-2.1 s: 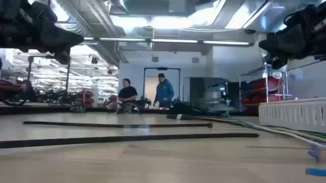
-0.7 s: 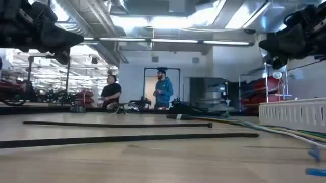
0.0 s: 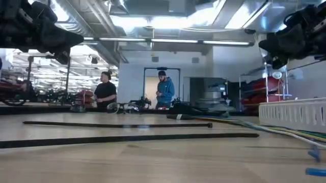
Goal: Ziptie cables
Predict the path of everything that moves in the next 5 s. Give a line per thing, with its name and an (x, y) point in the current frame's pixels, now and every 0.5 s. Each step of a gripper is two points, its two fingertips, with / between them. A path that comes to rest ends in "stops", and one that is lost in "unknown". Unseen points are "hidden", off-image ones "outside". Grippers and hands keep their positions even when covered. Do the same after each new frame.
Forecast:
left gripper: (84, 39)/(84, 40) (84, 39)/(84, 40) (84, 39)/(84, 40) (84, 38)/(84, 40) (84, 36)/(84, 38) (84, 35)/(84, 37) (85, 33)/(85, 35) (86, 32)/(86, 34) (87, 33)/(87, 35) (88, 32)/(89, 35) (90, 25)/(95, 33)
right gripper: (259, 44)/(259, 45) (259, 44)/(259, 45) (259, 44)/(259, 45) (258, 42)/(258, 44) (256, 39)/(256, 41) (254, 36)/(254, 38) (247, 43)/(247, 45) (230, 54)/(231, 57) (204, 81)/(206, 82) (200, 98)/(202, 100) (190, 81)/(192, 83)

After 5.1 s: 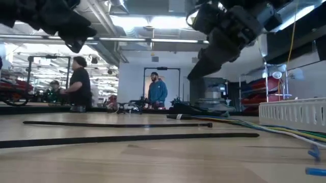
black zip tie: (118, 126) (118, 126) (113, 126) (98, 122) (94, 97) (88, 88) (87, 84) (87, 82) (89, 77) (93, 74) (96, 76)
left gripper: (91, 23)/(96, 33) (81, 69)/(89, 58) (80, 92)/(90, 71) (98, 92)/(99, 68) (128, 72)/(129, 67) (137, 65)/(138, 56) (142, 66)/(142, 68) (145, 65)/(144, 76) (149, 63)/(146, 80) (155, 60)/(153, 81) (154, 66)/(154, 73)
right gripper: (187, 77)/(190, 79) (189, 88)/(190, 90) (197, 118)/(193, 115) (190, 118)/(188, 116) (164, 87)/(165, 89) (157, 77)/(159, 79) (156, 75)/(158, 77) (155, 74)/(157, 76) (154, 71)/(156, 74) (152, 68)/(154, 70) (152, 68)/(154, 71)

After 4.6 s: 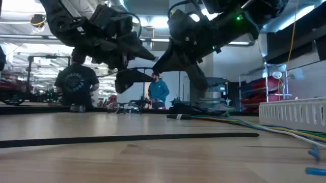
black zip tie: (94, 77) (97, 76) (98, 76) (123, 97) (128, 101) (132, 98) (135, 97) (131, 95) (124, 95) (136, 82) (153, 65)
left gripper: (155, 59)/(154, 80) (154, 68)/(153, 71) (154, 68)/(153, 70) (159, 64)/(158, 67) (160, 64)/(159, 66) (162, 60)/(161, 63) (161, 59)/(161, 62) (161, 59)/(160, 62) (161, 59)/(160, 62) (160, 59)/(159, 62) (158, 59)/(157, 61)
right gripper: (152, 68)/(154, 71) (152, 68)/(154, 71) (154, 67)/(156, 70) (176, 56)/(178, 59) (160, 76)/(166, 83) (145, 101)/(148, 105) (137, 86)/(140, 99) (127, 85)/(129, 100) (125, 95)/(126, 100) (137, 80)/(138, 83) (152, 60)/(152, 62)

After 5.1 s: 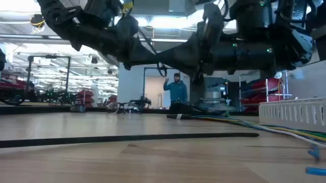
black zip tie: (157, 62) (160, 63) (162, 65) (162, 64) (162, 63) (161, 63) (159, 64) (154, 72) (156, 73) stops
left gripper: (157, 58)/(157, 61) (158, 58)/(157, 61) (158, 58)/(158, 60) (159, 56)/(158, 58) (159, 53)/(158, 56) (159, 52)/(158, 54) (159, 52)/(158, 55) (157, 57)/(156, 60) stops
right gripper: (155, 55)/(155, 58) (162, 58)/(162, 61) (168, 61)/(169, 64) (167, 61)/(167, 64) (163, 60)/(164, 63) (160, 59)/(160, 62) (160, 58)/(161, 62) (156, 56)/(157, 59) (158, 50)/(159, 52) (160, 46)/(162, 57) (151, 44)/(153, 55)

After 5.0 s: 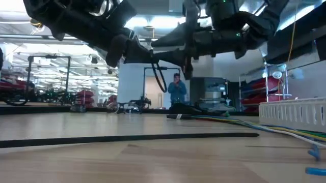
black zip tie: (158, 72) (158, 72) (157, 73) (154, 70) (151, 69) (150, 72) (148, 74) (144, 83) (145, 83) (150, 81) (152, 79)
multicolored cable bundle: (255, 127) (255, 127) (255, 127) (255, 127) (255, 127) (255, 127) (255, 127) (254, 127) (251, 126) (237, 125) (232, 125)
left gripper: (158, 58)/(157, 61) (158, 59)/(158, 62) (158, 60)/(157, 64) (157, 63)/(156, 66) (156, 65)/(155, 68) (156, 68)/(155, 70) (154, 69)/(153, 72) (151, 75)/(149, 78) (152, 75)/(150, 78) (155, 71)/(154, 74) (157, 70)/(155, 73)
right gripper: (151, 44)/(153, 55) (148, 42)/(152, 54) (146, 47)/(149, 52) (146, 44)/(148, 46) (155, 40)/(157, 42) (178, 43)/(180, 45) (196, 97)/(197, 98) (187, 117)/(185, 115) (179, 112)/(178, 111) (157, 87)/(158, 89) (149, 77)/(151, 80)

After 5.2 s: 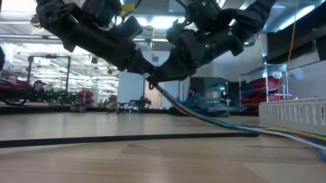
black zip tie: (152, 78) (151, 77) (151, 96) (151, 111) (152, 111) (155, 108) (153, 109) (149, 111) (145, 113) (153, 103) (155, 103)
multicolored cable bundle: (232, 125) (230, 125) (230, 126) (229, 127) (229, 127) (229, 127) (228, 126) (227, 126) (225, 126) (229, 125) (229, 125)
left gripper: (157, 69)/(155, 72) (157, 69)/(155, 72) (159, 89)/(158, 92) (161, 105)/(160, 107) (162, 103)/(161, 106) (165, 99)/(163, 102) (164, 100)/(162, 103) (158, 106)/(156, 109) (152, 112)/(150, 115) (158, 101)/(156, 105) (158, 101)/(156, 104)
right gripper: (150, 78)/(151, 81) (152, 77)/(153, 82) (163, 81)/(164, 86) (171, 86)/(174, 90) (172, 89)/(175, 95) (166, 90)/(169, 98) (164, 85)/(167, 92) (174, 72)/(177, 76) (184, 58)/(186, 60) (192, 82)/(194, 88) (162, 89)/(165, 97)

